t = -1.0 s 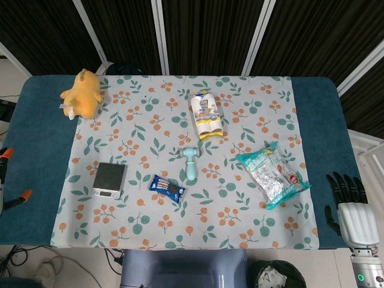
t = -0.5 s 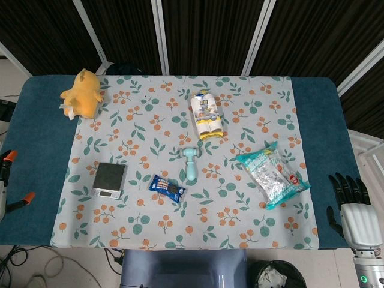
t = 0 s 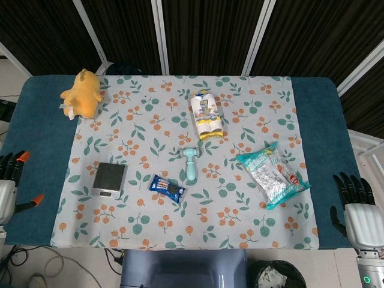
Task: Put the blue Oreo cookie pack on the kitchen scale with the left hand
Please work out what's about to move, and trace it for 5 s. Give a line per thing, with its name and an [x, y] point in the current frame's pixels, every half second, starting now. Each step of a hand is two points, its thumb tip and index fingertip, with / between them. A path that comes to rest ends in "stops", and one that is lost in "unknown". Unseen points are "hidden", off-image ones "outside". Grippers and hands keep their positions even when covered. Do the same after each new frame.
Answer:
blue Oreo cookie pack: [167, 189] [167, 189] [167, 189] [167, 189] [166, 189] [162, 186] [144, 175] [106, 170] [97, 171] [99, 174] [100, 175]
left robot hand: [43, 196]/[28, 153] [89, 189]/[100, 148] [133, 194]/[154, 159] [154, 201]/[177, 170] [162, 203]/[184, 179] [160, 199]/[180, 180] [144, 189]/[161, 167] [107, 184]/[122, 160] [98, 184]/[113, 161] [99, 186]/[114, 160] [91, 189]/[104, 158]

